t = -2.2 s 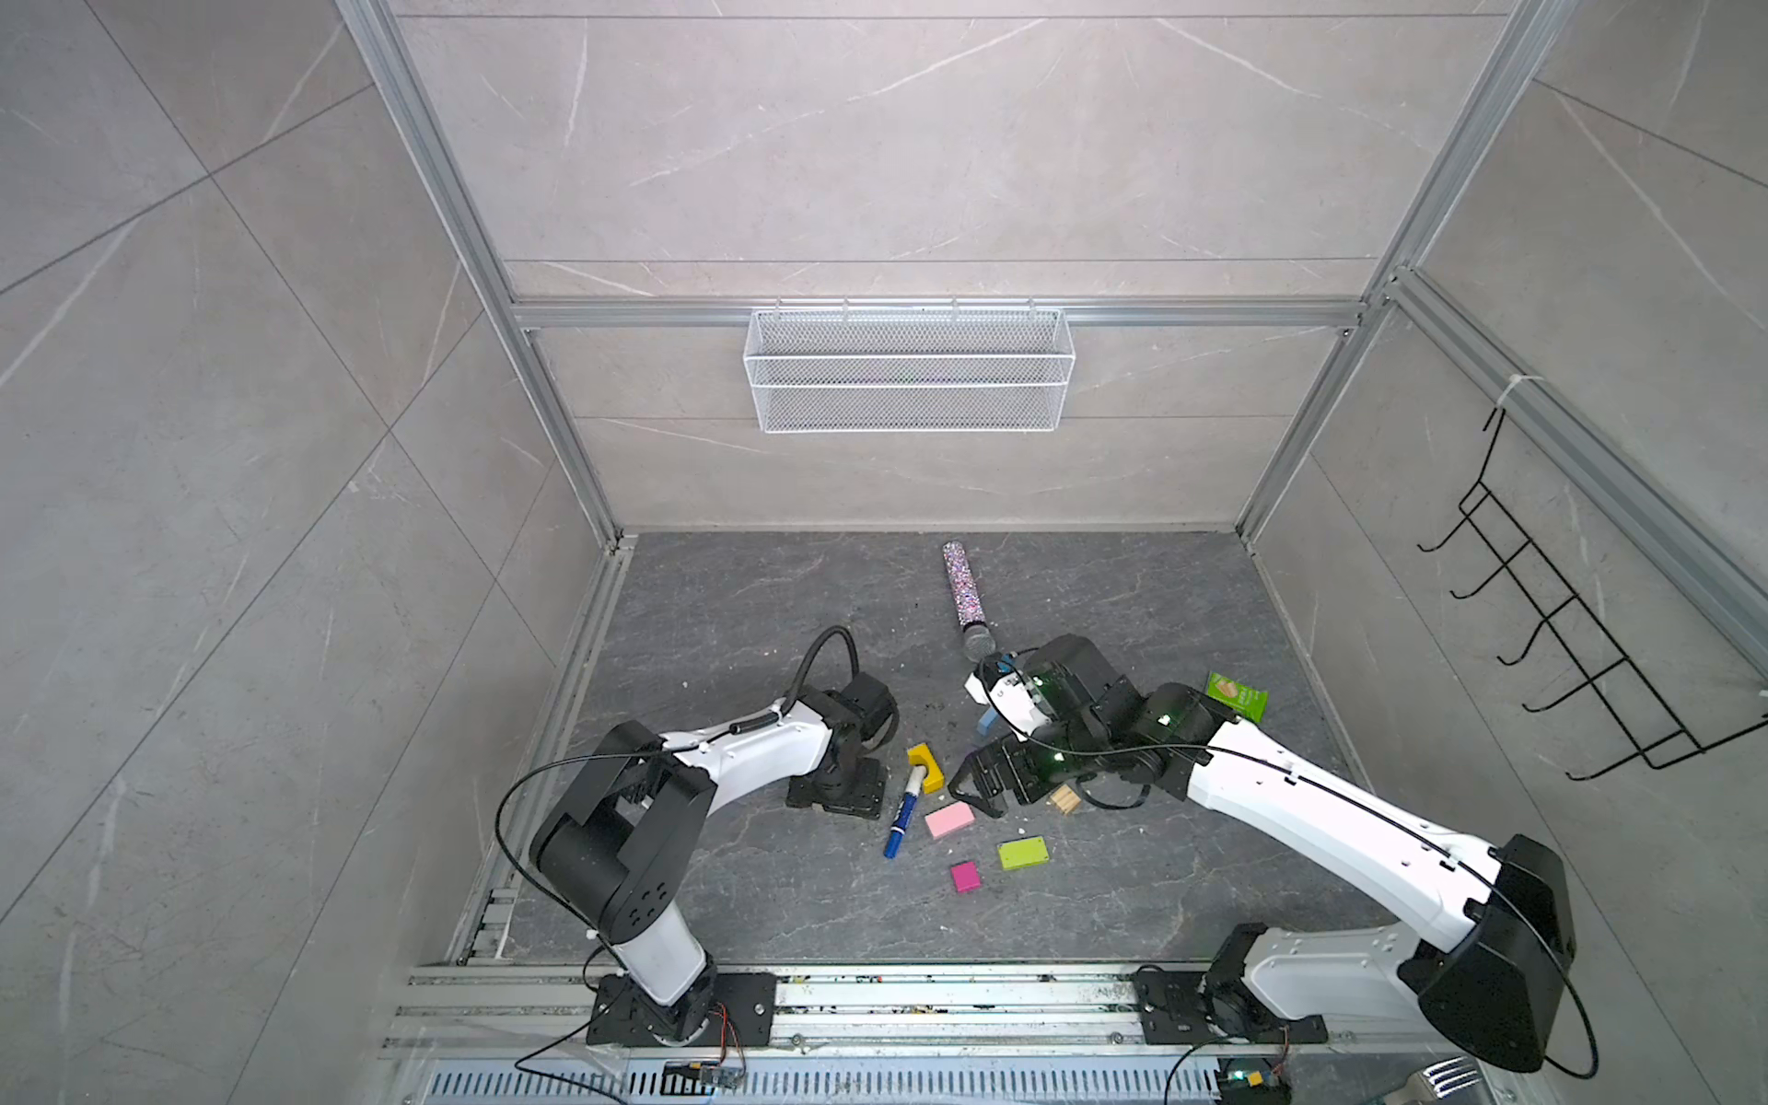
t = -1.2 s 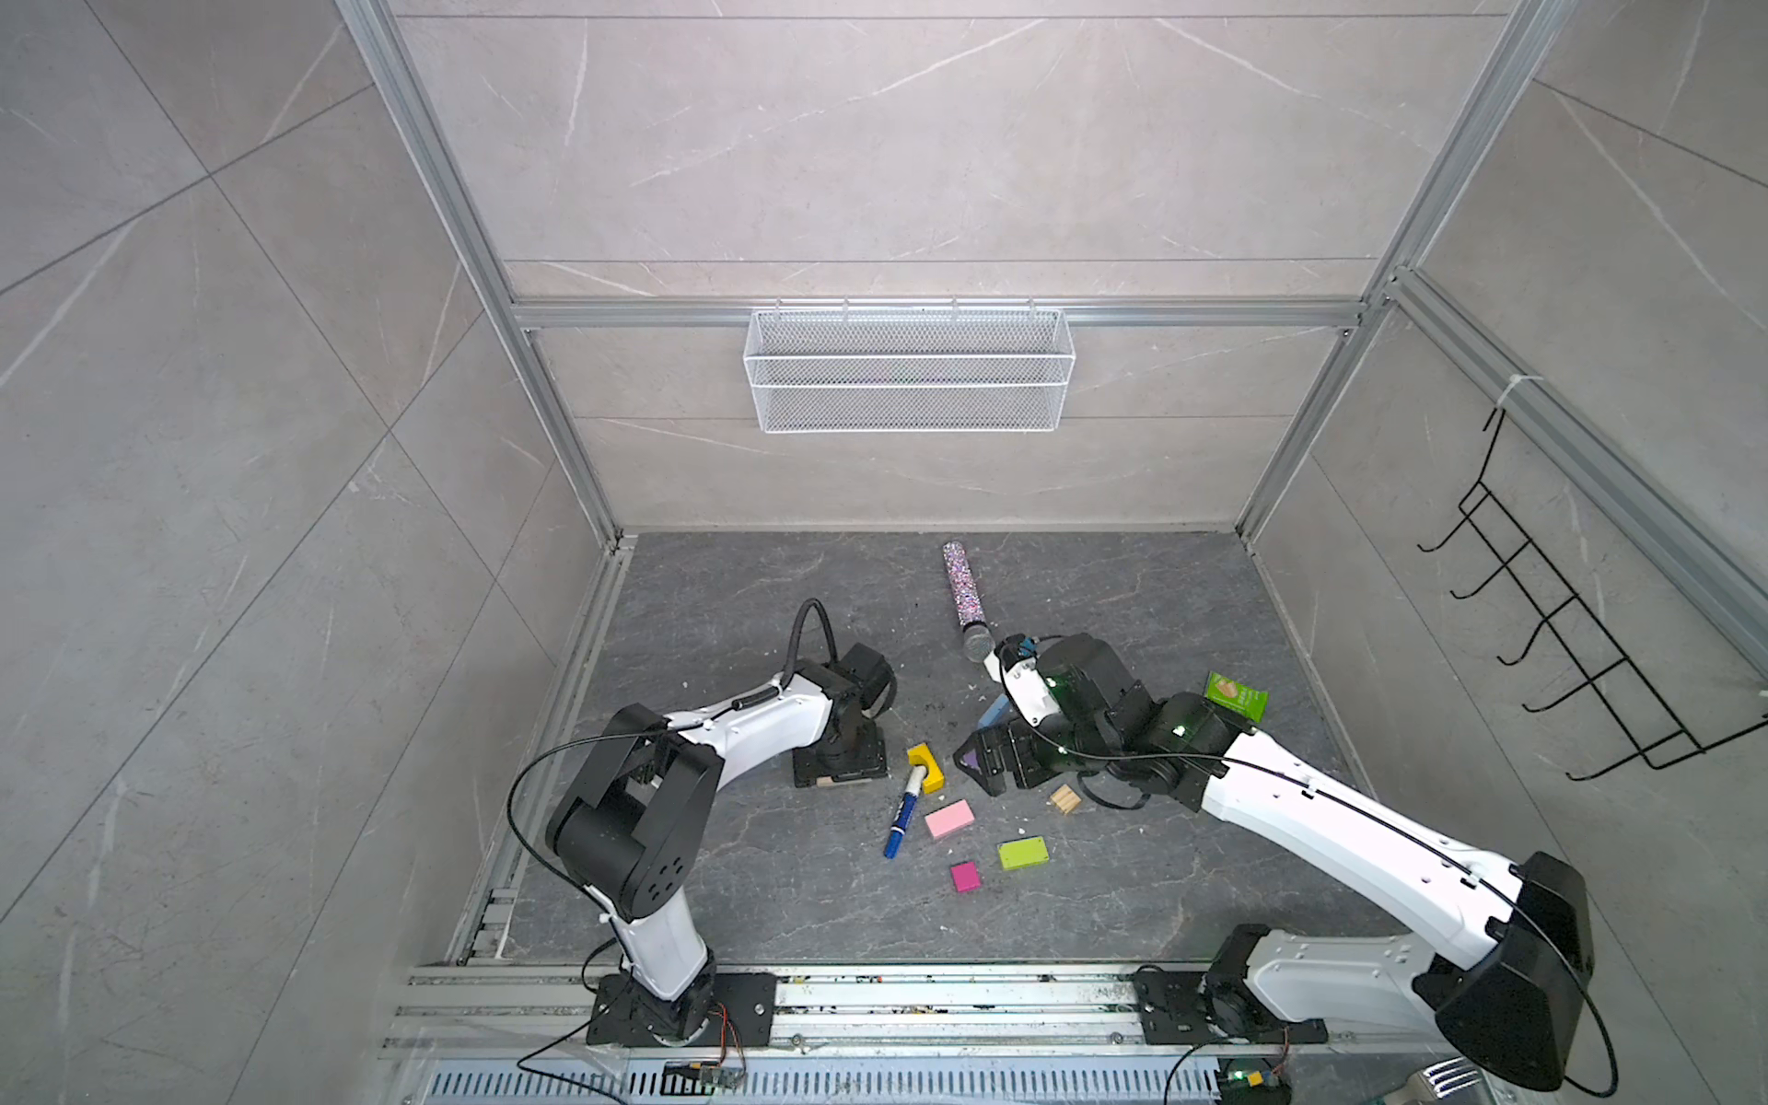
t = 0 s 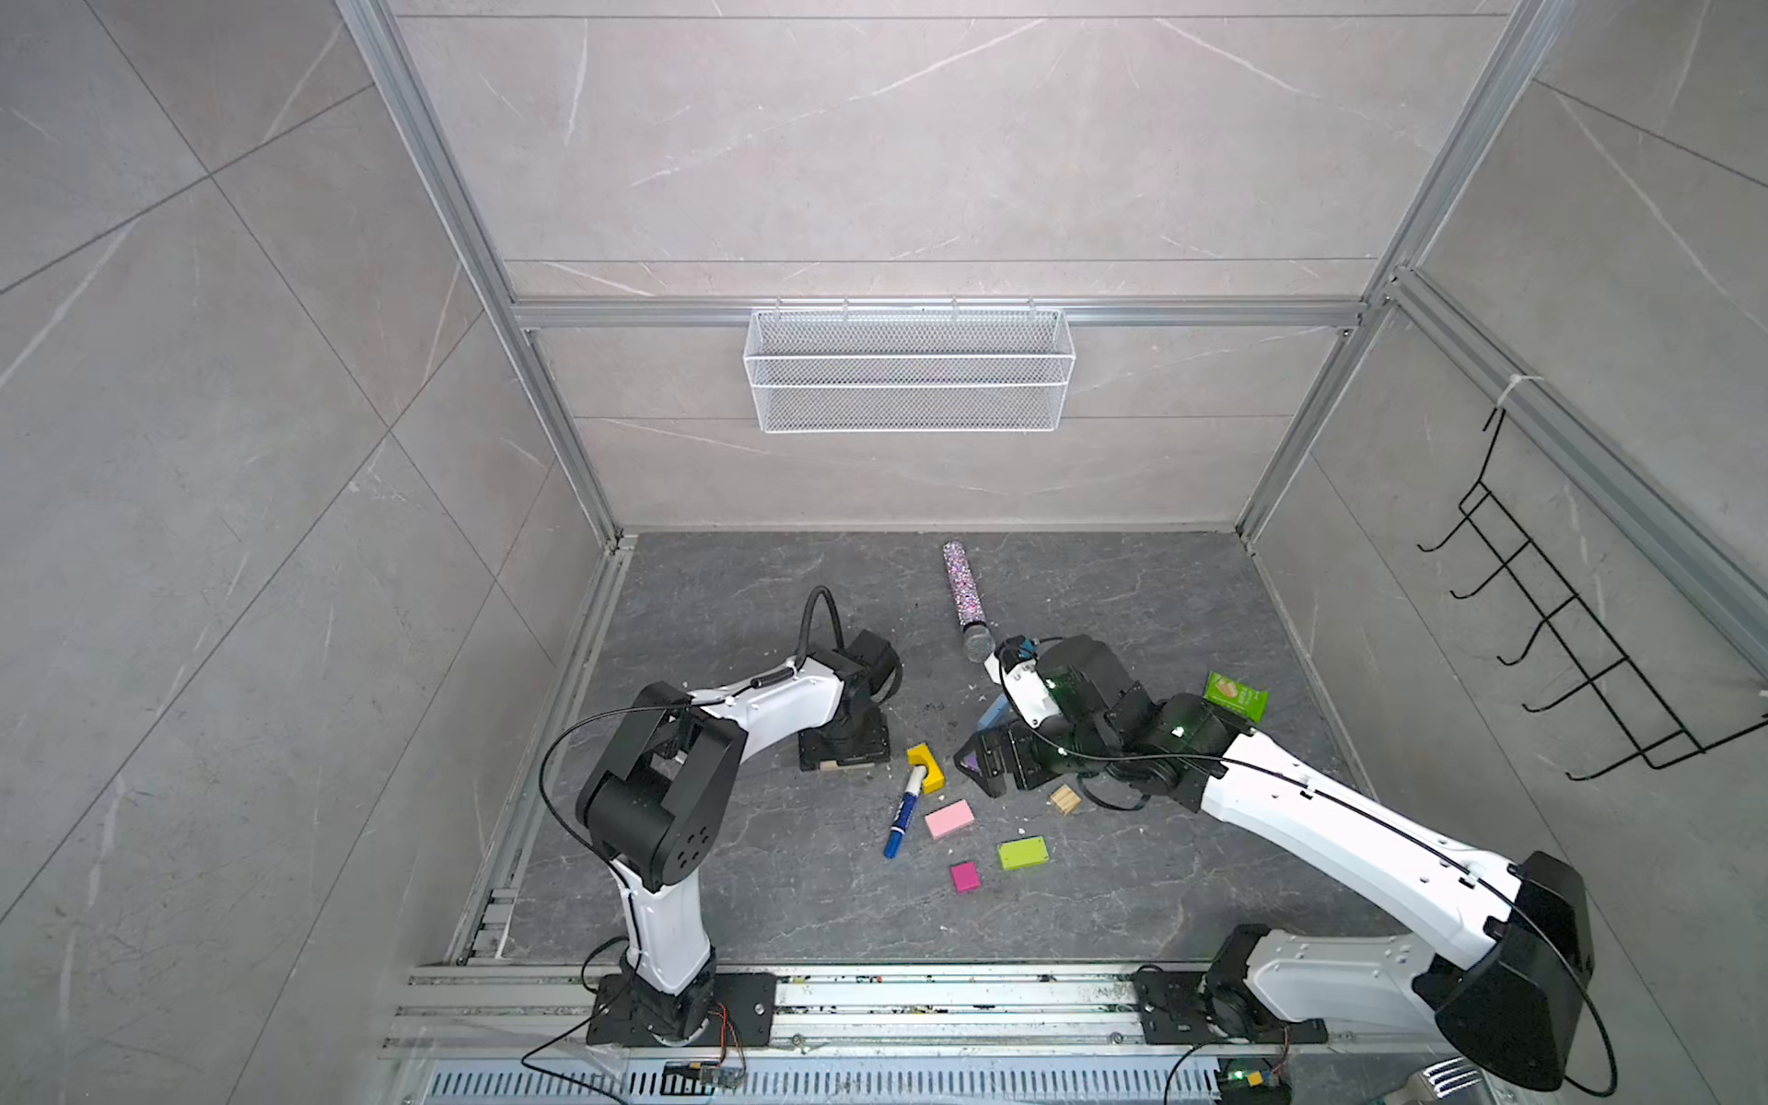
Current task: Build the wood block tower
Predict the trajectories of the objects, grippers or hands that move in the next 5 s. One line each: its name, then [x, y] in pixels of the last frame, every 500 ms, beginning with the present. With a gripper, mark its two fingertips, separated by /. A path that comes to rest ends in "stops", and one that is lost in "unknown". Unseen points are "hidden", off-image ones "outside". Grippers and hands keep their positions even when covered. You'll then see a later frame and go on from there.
robot's left gripper: [823, 763]/[873, 757] [823, 761]/[872, 756] [823, 761]/[873, 755] [824, 759]/[873, 754] [823, 759]/[872, 752] [824, 759]/[873, 752] [817, 760]/[882, 749] [816, 750]/[883, 737] [840, 754]/[902, 761] [902, 765]/[944, 789] [941, 799]/[972, 830]
robot's right gripper: [956, 762]/[1015, 737] [956, 762]/[1015, 738] [956, 762]/[1015, 737] [956, 763]/[1014, 738] [955, 764]/[1014, 739] [955, 764]/[1013, 740] [955, 765]/[1013, 740] [954, 767]/[1012, 743] [977, 775]/[1037, 766] [1004, 747]/[1060, 754] [1019, 742]/[1071, 753]

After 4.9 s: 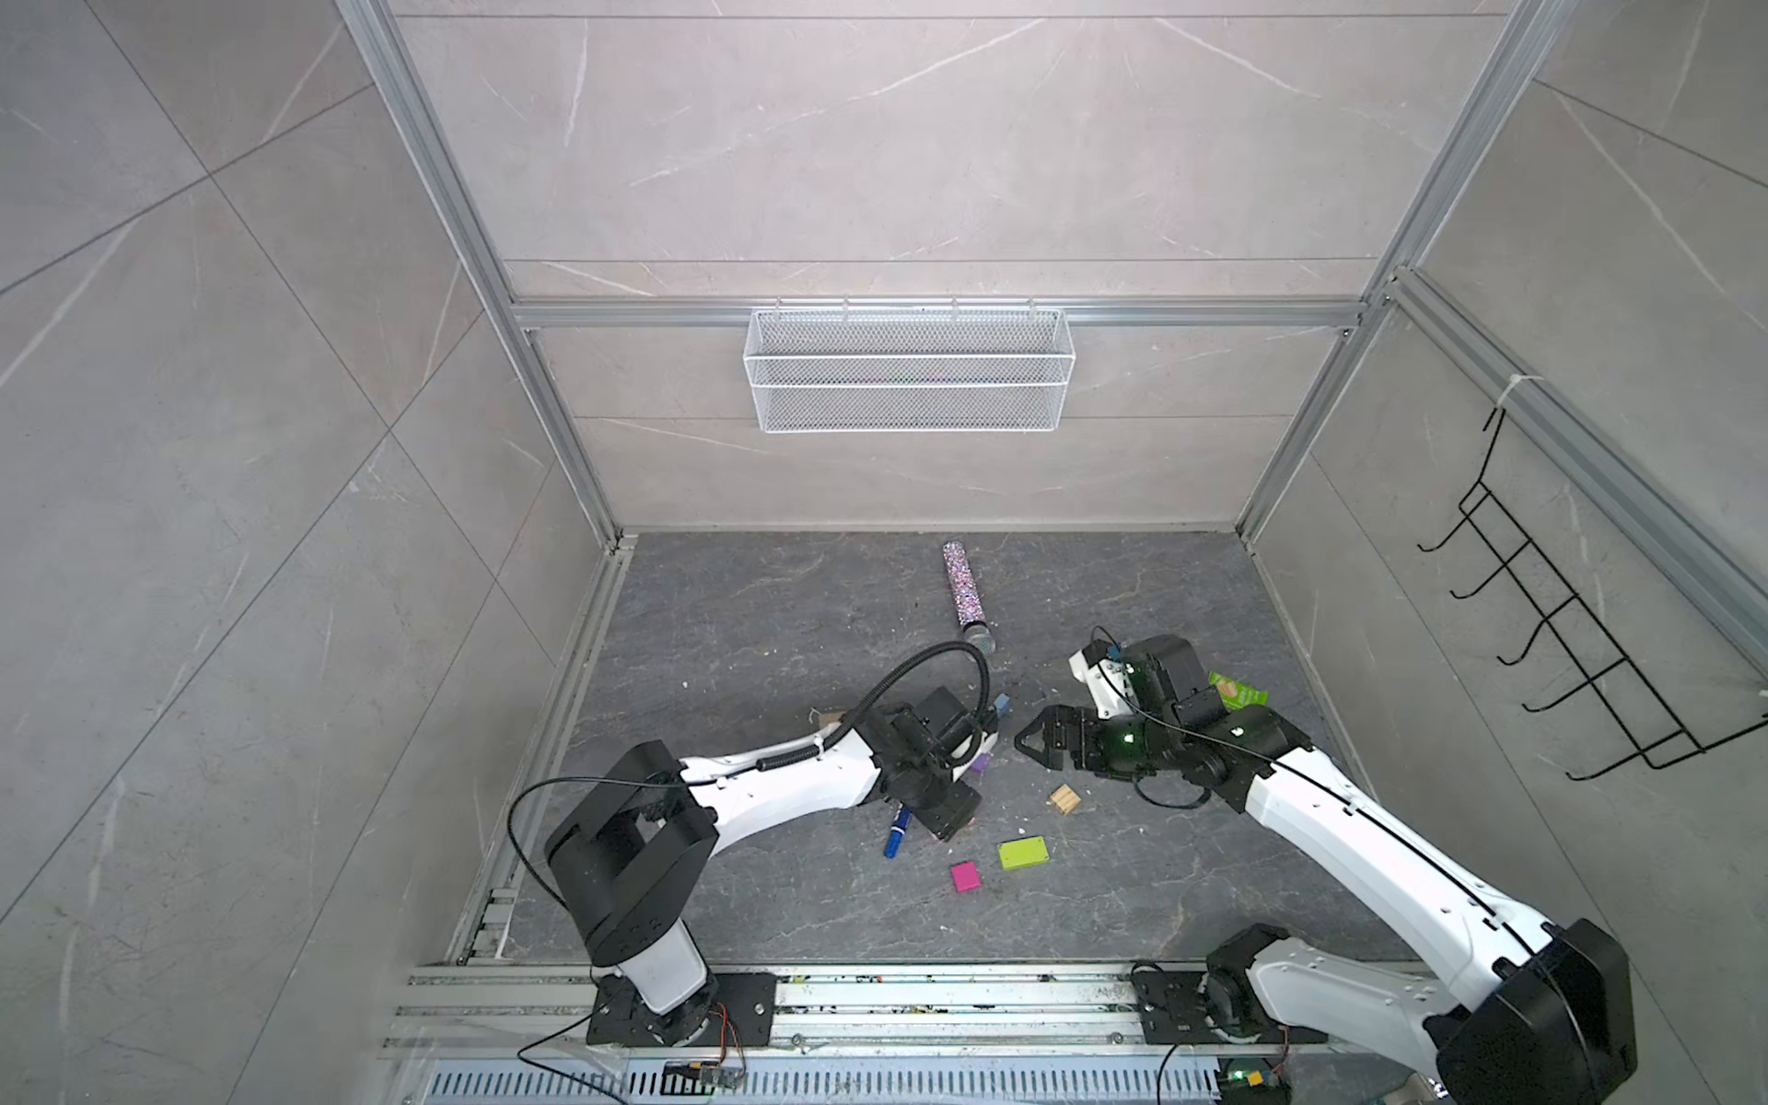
robot's left gripper: [937, 791]/[969, 822] [943, 804]/[972, 835] [943, 810]/[965, 833] [949, 818]/[963, 832] [955, 802]/[971, 815] [905, 748]/[924, 753] [846, 727]/[866, 725] [834, 728]/[853, 724] stops

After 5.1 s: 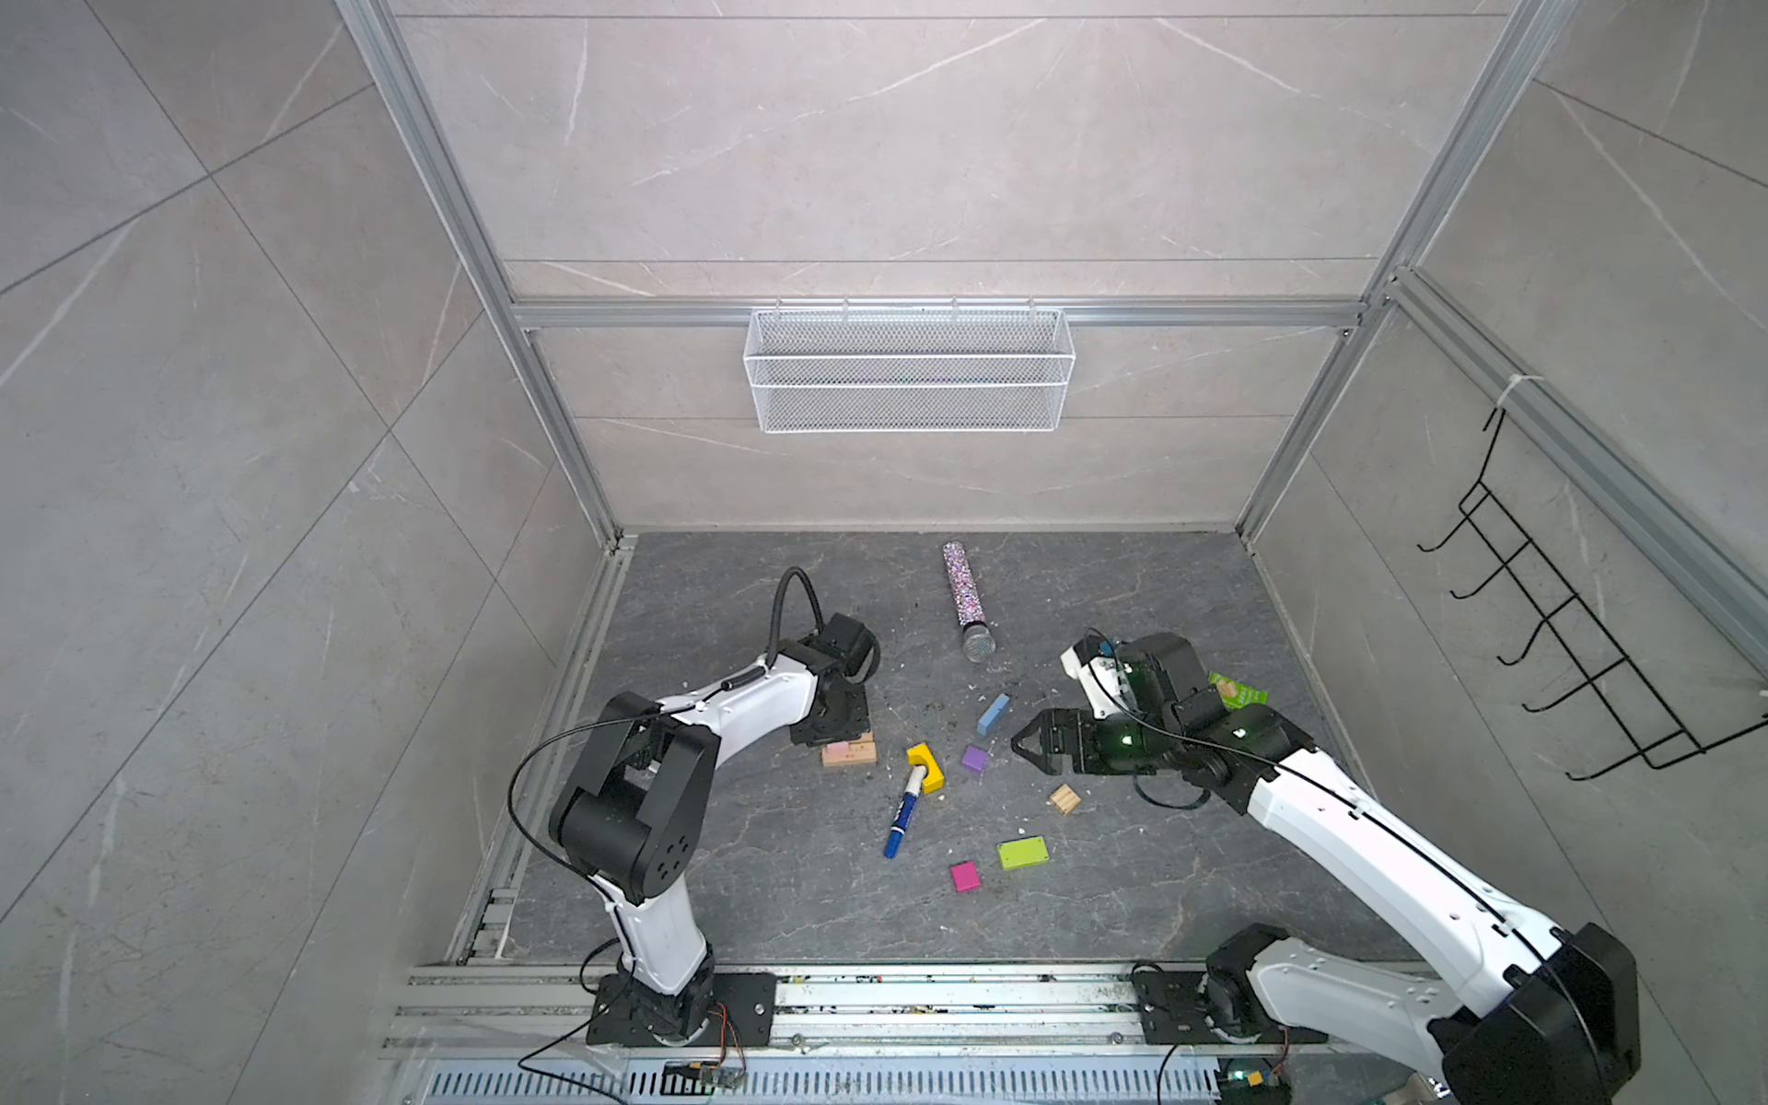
robot's left gripper: [829, 732]/[847, 728] [830, 732]/[848, 728] [830, 732]/[848, 729] [825, 734]/[852, 729] [822, 733]/[856, 726] [821, 709]/[863, 700] [808, 699]/[866, 690] [797, 700]/[866, 690] [793, 704]/[863, 694] [784, 719]/[854, 709] [807, 732]/[875, 724]
robot's right gripper: [1013, 745]/[1065, 746] [1012, 746]/[1065, 747] [1012, 746]/[1064, 747] [1012, 746]/[1064, 747] [1010, 754]/[1065, 752] [998, 799]/[1058, 787] [996, 885]/[1059, 869] [953, 902]/[1017, 885] [940, 871]/[1007, 857] [934, 821]/[995, 804] [998, 828]/[1038, 810]

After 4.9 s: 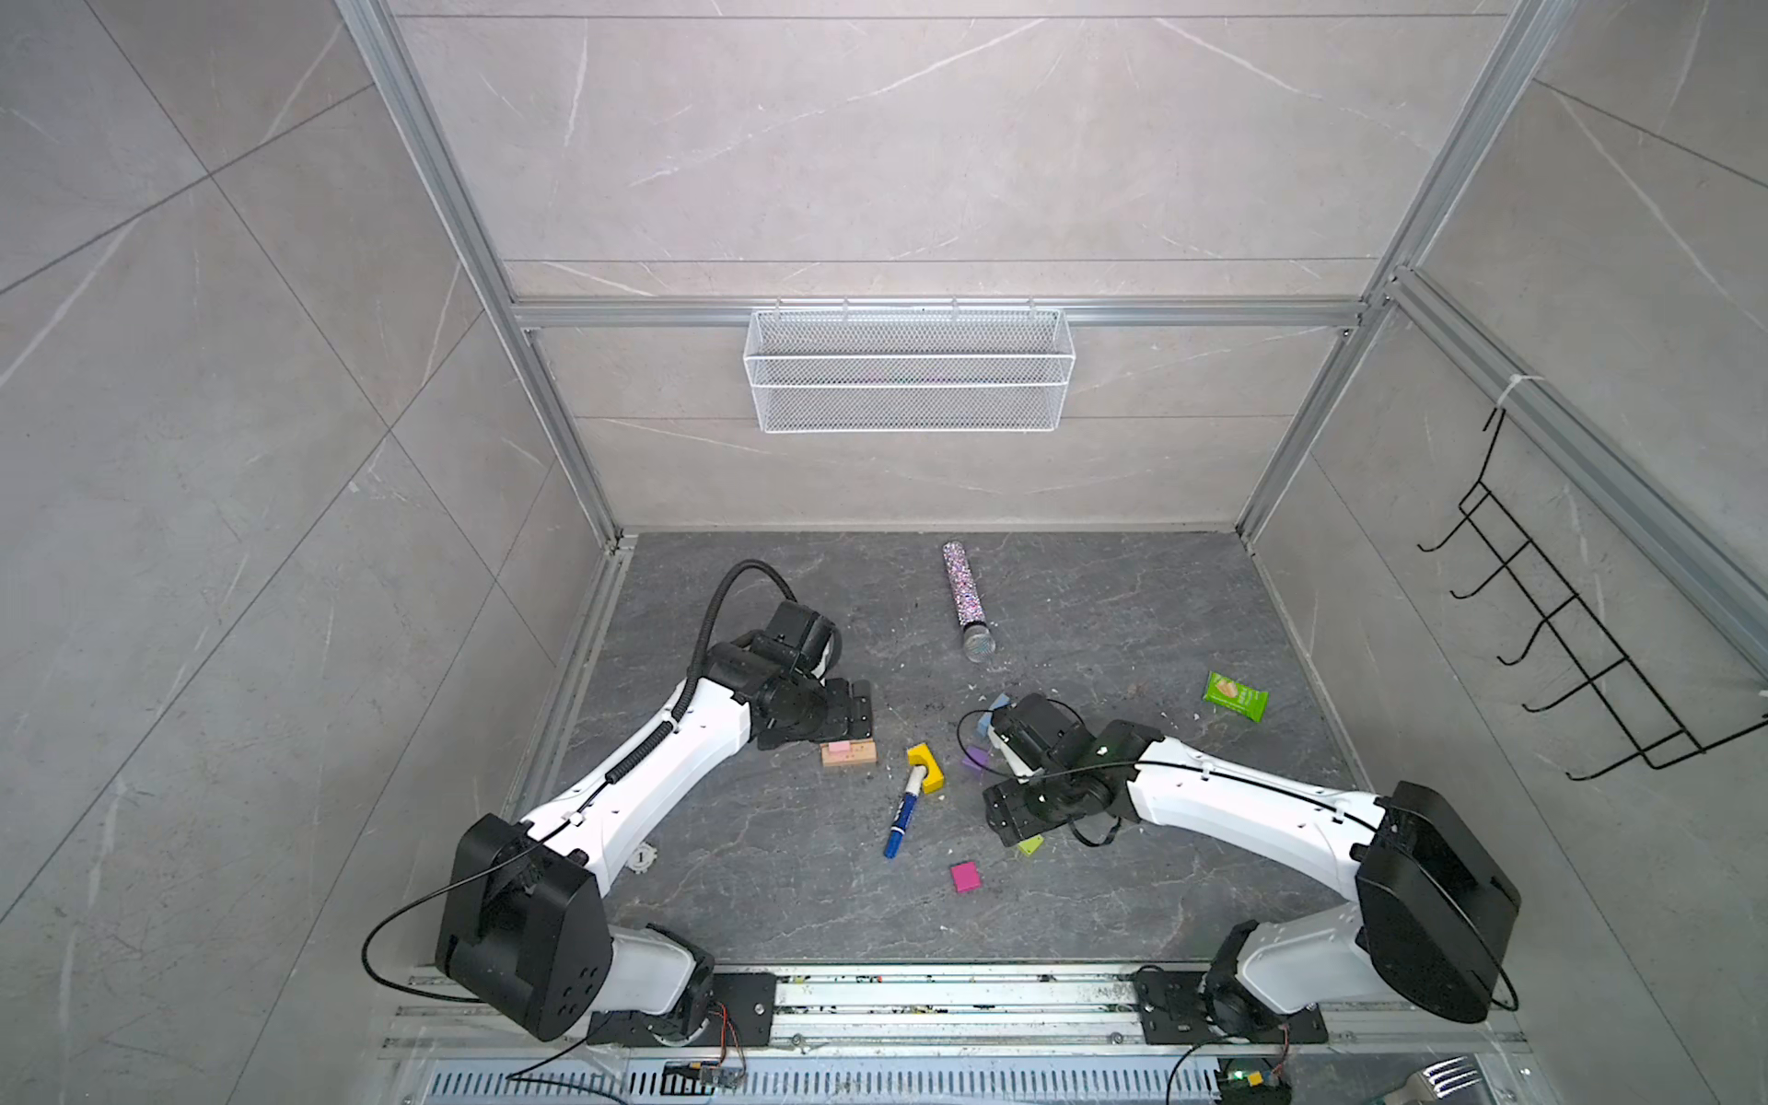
lime green rectangular block: [1022, 845] hidden hidden hidden hidden hidden [867, 732] stops
robot's left gripper: [802, 730]/[871, 721] [815, 734]/[881, 728] [798, 730]/[864, 726] [793, 733]/[857, 726] [791, 729]/[851, 715] [784, 724]/[841, 707] [778, 717]/[834, 698] stops
robot's right gripper: [992, 822]/[1036, 804] [1006, 842]/[1030, 831] [1008, 837]/[1021, 831] [1012, 830]/[1015, 828] [1003, 803]/[1005, 803] [944, 743]/[946, 743] [887, 726]/[888, 725] [858, 724]/[860, 724] stops

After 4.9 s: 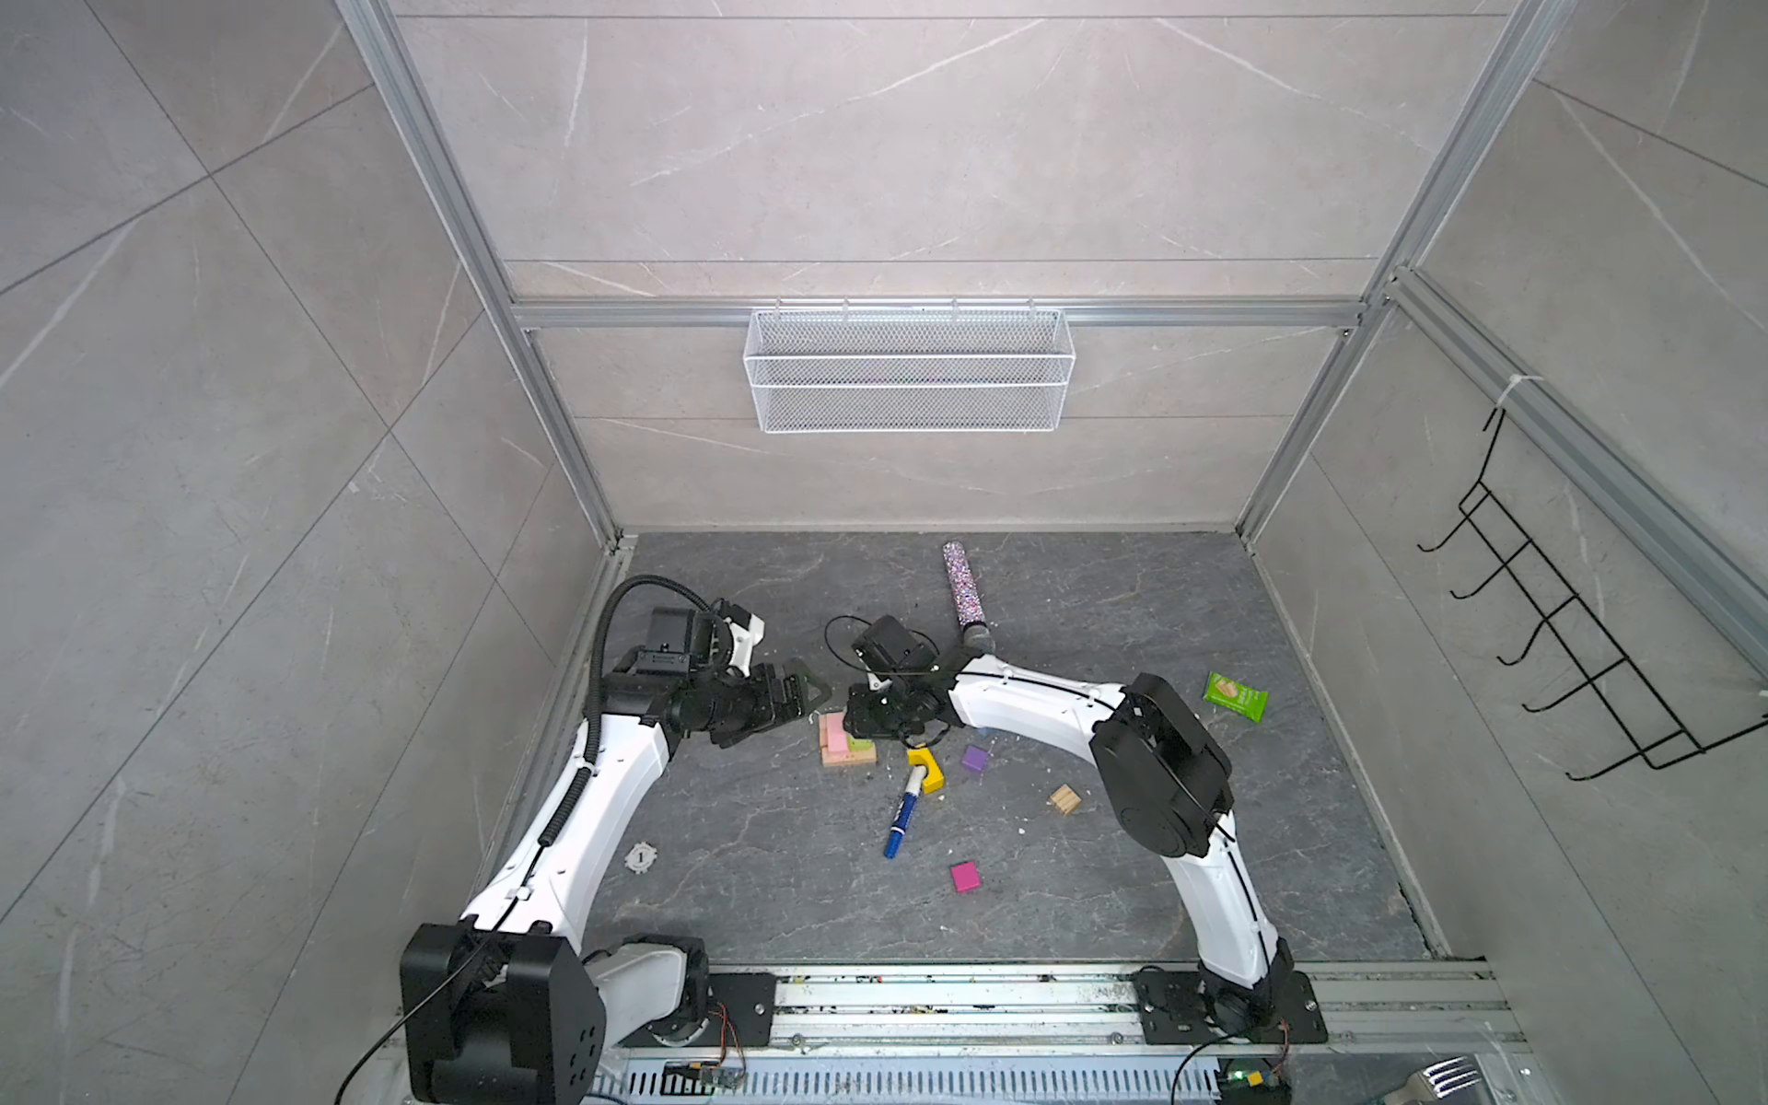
robot's left gripper: [775, 715]/[828, 693] [777, 715]/[830, 693] [777, 715]/[830, 693] [777, 715]/[830, 693] [777, 717]/[830, 694] [779, 733]/[830, 706] [793, 742]/[848, 720] stops
robot's right gripper: [854, 725]/[856, 725] [856, 726]/[858, 726] [855, 729]/[858, 730] [851, 729]/[862, 730] [849, 727]/[864, 728] [862, 713]/[896, 713] [924, 738]/[949, 736] [937, 753]/[950, 750] stops

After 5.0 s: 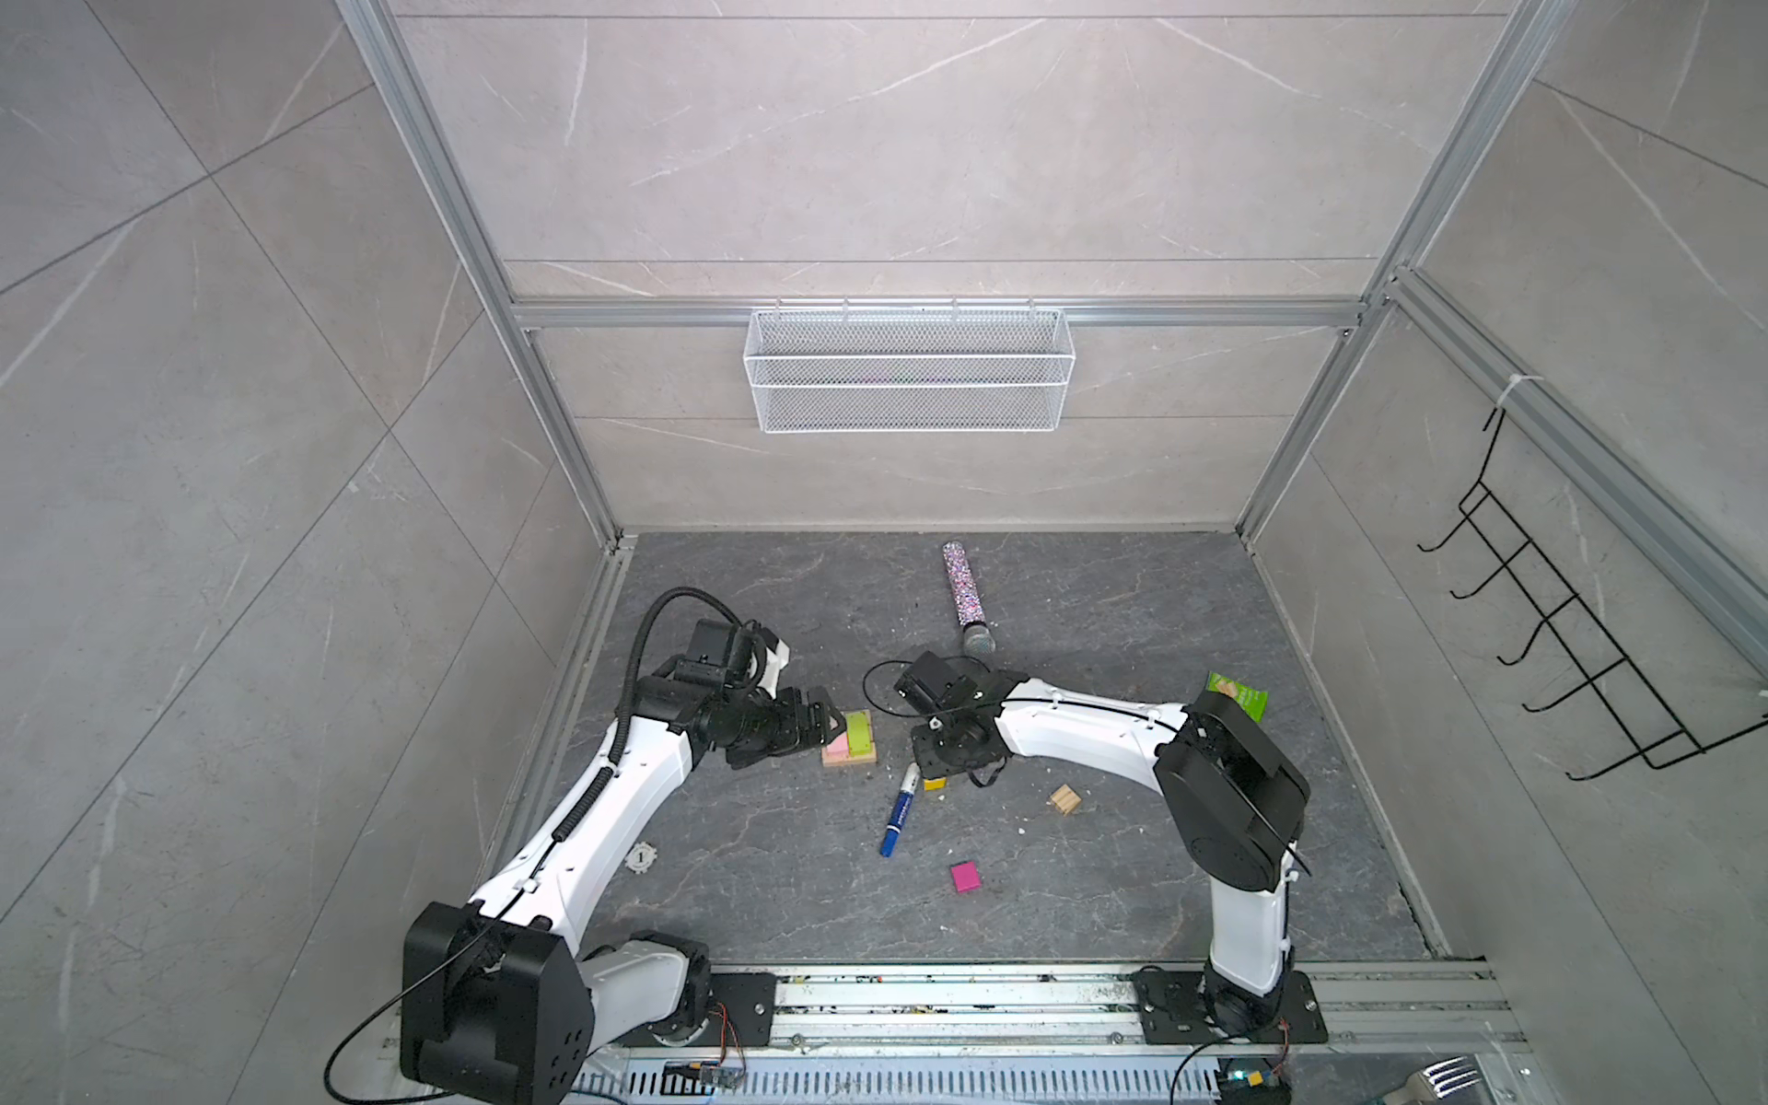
yellow arch block: [931, 765] [935, 765] [938, 764] [939, 762] [939, 762] [939, 762] [939, 762] [939, 762] [939, 762] [922, 769] [893, 779]
robot's left gripper: [785, 743]/[843, 726] [785, 743]/[843, 726] [785, 743]/[843, 726] [787, 743]/[843, 725] [830, 751]/[879, 740] [906, 742]/[944, 739] [933, 749]/[957, 749] [937, 758]/[958, 758] stops
robot's right gripper: [936, 758]/[944, 756] [936, 765]/[940, 764] [946, 761]/[946, 761] [965, 751]/[966, 751] [989, 752]/[1034, 745] [1017, 775]/[1088, 769] [1030, 772]/[1091, 770] stops

